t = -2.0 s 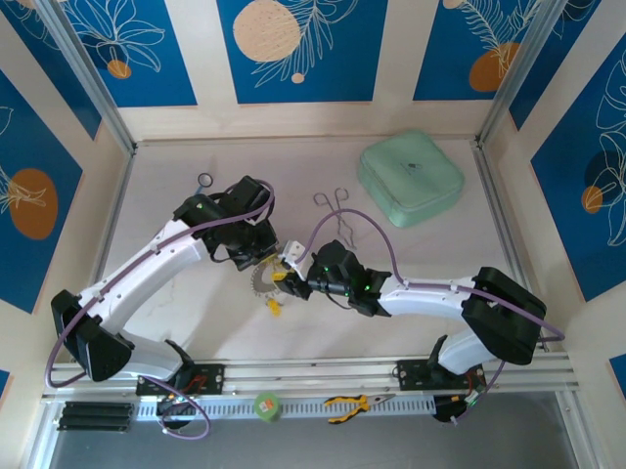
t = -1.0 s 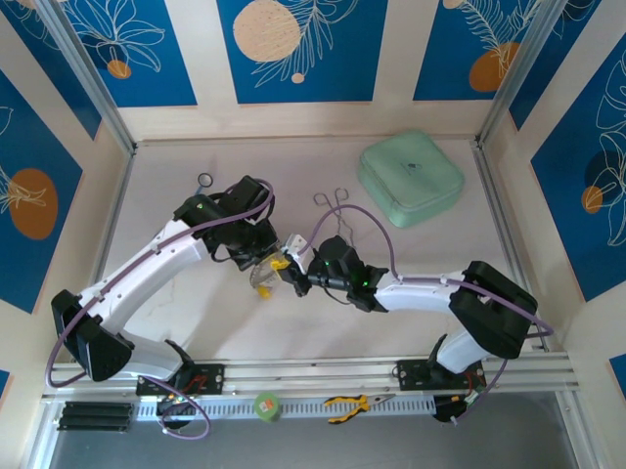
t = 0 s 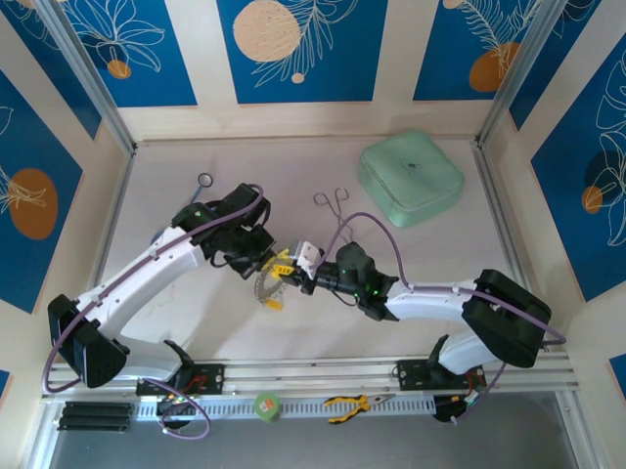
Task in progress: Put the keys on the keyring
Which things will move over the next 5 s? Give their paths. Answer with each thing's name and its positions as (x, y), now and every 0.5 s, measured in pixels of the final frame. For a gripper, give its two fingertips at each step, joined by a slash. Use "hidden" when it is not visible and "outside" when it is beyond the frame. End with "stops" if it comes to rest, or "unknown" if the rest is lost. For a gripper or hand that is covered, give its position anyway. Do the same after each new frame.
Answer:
large metal keyring with tagged keys: (274, 277) (269, 278) (271, 277) (273, 277) (290, 278) (296, 285) (296, 285) (295, 282) (297, 281) (294, 280) (300, 279)
robot's left gripper: (269, 261)/(269, 261) (269, 261)/(269, 261) (269, 261)/(269, 261) (267, 259)/(272, 254) (256, 223)/(271, 233) (285, 260)/(286, 269) (292, 267)/(292, 267) (292, 267)/(292, 267) (294, 262)/(294, 262) stops
robot's right gripper: (276, 265)/(280, 256) (273, 266)/(276, 256) (273, 266)/(275, 259) (272, 260)/(273, 259) (291, 260)/(291, 259) (298, 265)/(298, 265) (300, 269)/(300, 268) (309, 278)/(311, 262) (304, 274)/(305, 266) (306, 271)/(306, 271) (308, 266)/(310, 254)

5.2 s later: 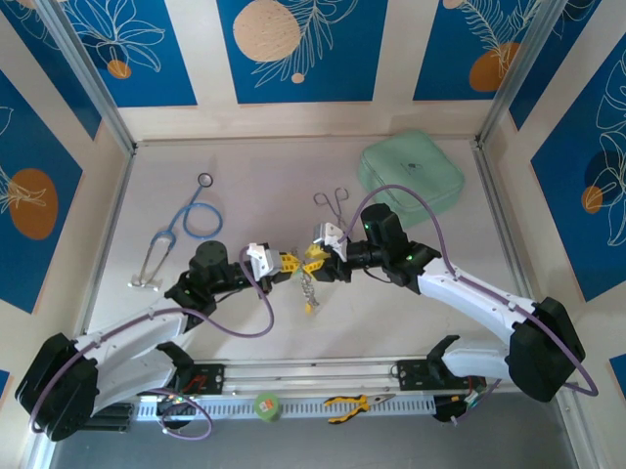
robot's right gripper: (305, 268)/(306, 256) (304, 262)/(304, 262) (304, 265)/(304, 264) (306, 269)/(307, 255) (313, 274)/(316, 259) (309, 268)/(309, 265) (306, 272)/(306, 272) (311, 267)/(313, 255) (306, 264)/(307, 261) (307, 266)/(308, 265) (306, 269)/(307, 259)

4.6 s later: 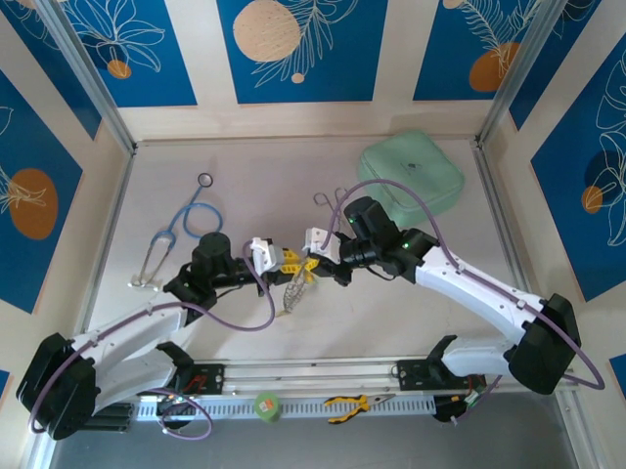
large metal keyring with tagged keys: (296, 283) (299, 286) (300, 286) (299, 283) (299, 280) (302, 278) (307, 278) (309, 278) (301, 278) (292, 278) (286, 278)
robot's left gripper: (300, 260)/(301, 266) (299, 267)/(299, 267) (299, 263)/(299, 263) (299, 262)/(299, 262) (299, 259)/(299, 259) (302, 259)/(302, 259) (301, 263)/(301, 263) (253, 237)/(280, 263) (191, 225)/(231, 228) (176, 237)/(212, 238) (181, 223)/(216, 223)
robot's right gripper: (307, 266)/(307, 266) (311, 269)/(313, 256) (310, 277)/(313, 264) (307, 279)/(310, 265) (304, 272)/(306, 265) (300, 271)/(300, 271) (316, 260)/(316, 259) (302, 248)/(302, 248) (286, 245)/(286, 244) (379, 228)/(403, 216) (392, 232)/(414, 228)

